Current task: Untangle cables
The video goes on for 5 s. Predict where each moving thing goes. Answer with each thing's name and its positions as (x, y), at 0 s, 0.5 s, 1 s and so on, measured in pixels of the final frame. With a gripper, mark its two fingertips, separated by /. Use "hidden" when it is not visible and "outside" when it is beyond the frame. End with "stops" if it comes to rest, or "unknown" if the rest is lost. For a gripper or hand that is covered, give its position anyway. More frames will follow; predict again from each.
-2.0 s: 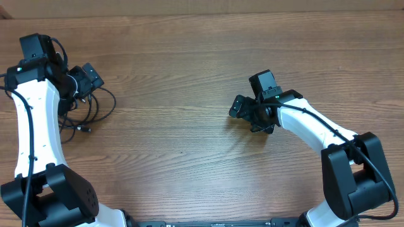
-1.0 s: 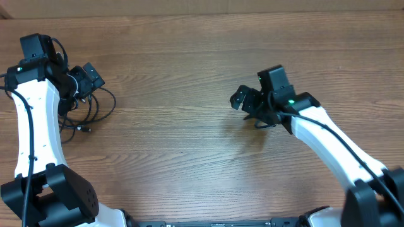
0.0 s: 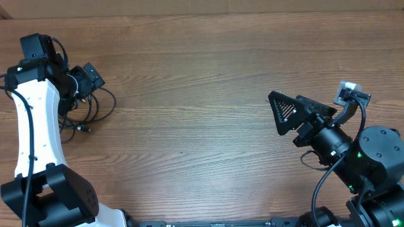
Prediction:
robot's right gripper: (272, 96)/(295, 99) (267, 121)/(292, 130) (277, 155)/(302, 162) (292, 161)/(316, 172) (292, 164)/(315, 174) (292, 173)/(314, 180) (293, 170)/(314, 177) (322, 132)/(348, 128) (299, 129)/(335, 117) (281, 129)/(312, 121) (277, 132)/(310, 126)

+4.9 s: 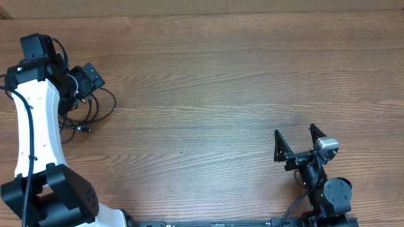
robot's left gripper: (75, 103)/(100, 82) (75, 103)/(100, 82) (75, 103)/(100, 82) (75, 103)/(100, 82) (73, 102)/(99, 81) (44, 98)/(77, 74) (59, 114)/(90, 92) (78, 170)/(111, 150) (88, 188)/(120, 168) (59, 139)/(96, 126) (47, 137)/(90, 130)

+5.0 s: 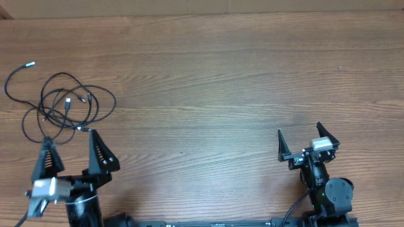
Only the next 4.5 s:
robot's left gripper: (47, 137)/(90, 130) (79, 127)/(114, 123) (112, 128)/(143, 128) (118, 134)/(147, 133) (118, 134)/(147, 132) (114, 133)/(147, 134) stops

